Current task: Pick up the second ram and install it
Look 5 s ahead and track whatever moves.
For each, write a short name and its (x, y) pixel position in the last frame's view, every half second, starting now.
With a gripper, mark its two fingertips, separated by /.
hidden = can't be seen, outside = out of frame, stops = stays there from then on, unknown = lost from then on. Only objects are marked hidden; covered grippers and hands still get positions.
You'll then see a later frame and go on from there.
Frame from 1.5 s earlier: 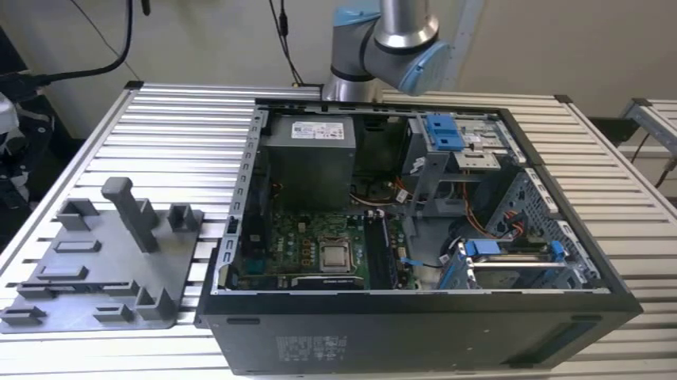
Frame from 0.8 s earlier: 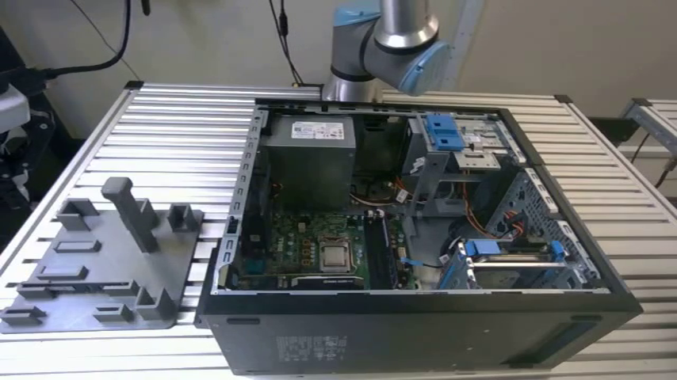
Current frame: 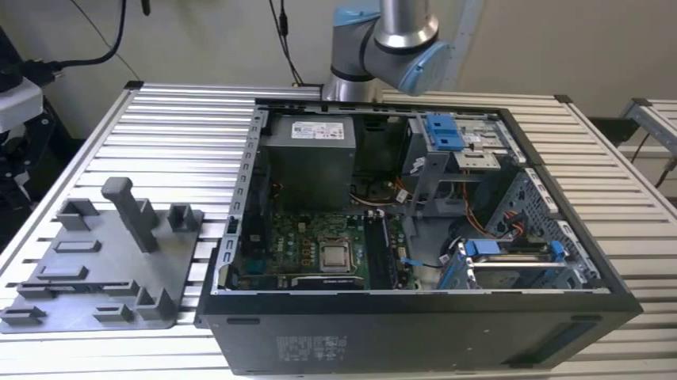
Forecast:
gripper: (21, 207)/(21, 207) (22, 207)/(21, 207) (22, 207)/(22, 208) (23, 207)/(22, 208) (24, 207)/(23, 207) (24, 207)/(24, 207) (25, 206)/(25, 207) (26, 206)/(25, 207) (30, 203)/(29, 203) (34, 195)/(34, 195) (34, 196)/(33, 196)

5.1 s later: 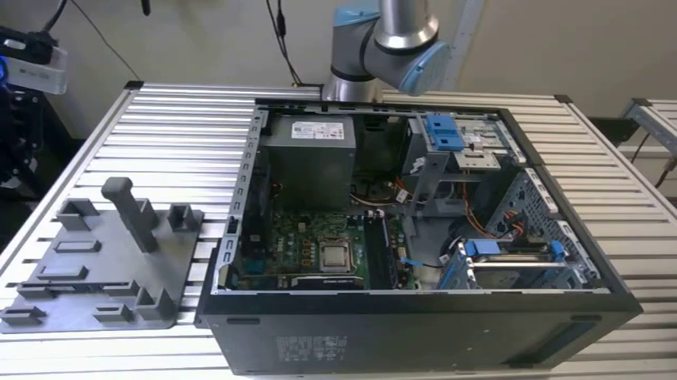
gripper: (34, 196)/(33, 197) (31, 197)/(31, 197) (30, 198)/(30, 199) (30, 198)/(30, 199) (30, 198)/(30, 199) (34, 194)/(26, 204) (38, 187)/(21, 210) (39, 185)/(18, 212) (39, 187)/(17, 214) (41, 192)/(22, 219) (44, 196)/(26, 223)

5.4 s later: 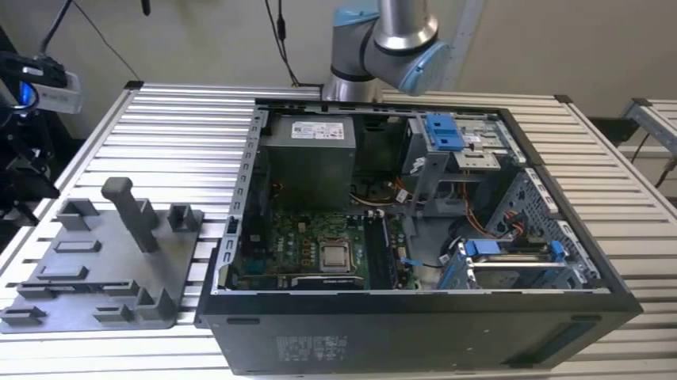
gripper: (47, 200)/(29, 227) (49, 204)/(31, 230) (51, 206)/(33, 233) (54, 210)/(37, 237) (57, 213)/(41, 240) (59, 216)/(43, 243) (59, 220)/(43, 247) (59, 224)/(43, 251) (61, 228)/(45, 255) (63, 232)/(48, 259) (66, 236)/(51, 262)

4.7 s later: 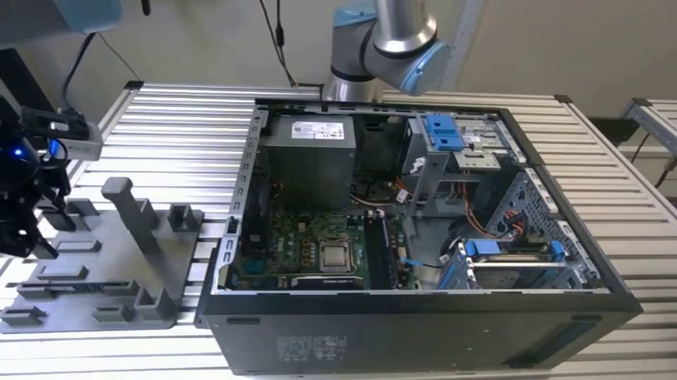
gripper: (64, 234)/(49, 260) (67, 237)/(52, 264) (69, 241)/(55, 267) (71, 245)/(57, 271) (72, 249)/(59, 276) (73, 255)/(61, 281) (73, 260)/(61, 287) (74, 264)/(63, 291) (75, 268)/(64, 295) (76, 271)/(66, 298) (77, 273)/(67, 300)

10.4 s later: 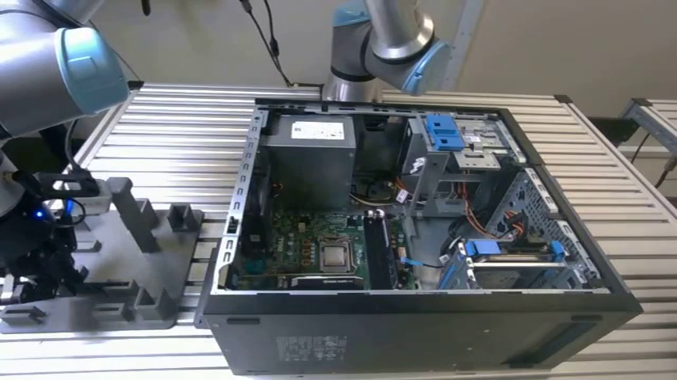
RAM stick: (77, 288) (77, 288) (77, 288) (77, 288) (76, 287) (74, 285) (72, 283) (71, 280) (69, 279) stops
gripper: (74, 287)/(69, 298) (73, 290)/(70, 295) (72, 291)/(71, 294) (72, 291)/(71, 294) (71, 290)/(70, 293) (70, 289)/(68, 292) (67, 286)/(66, 289) (65, 284)/(63, 287) (62, 282)/(61, 285) (61, 280)/(59, 283) (59, 278)/(57, 281)

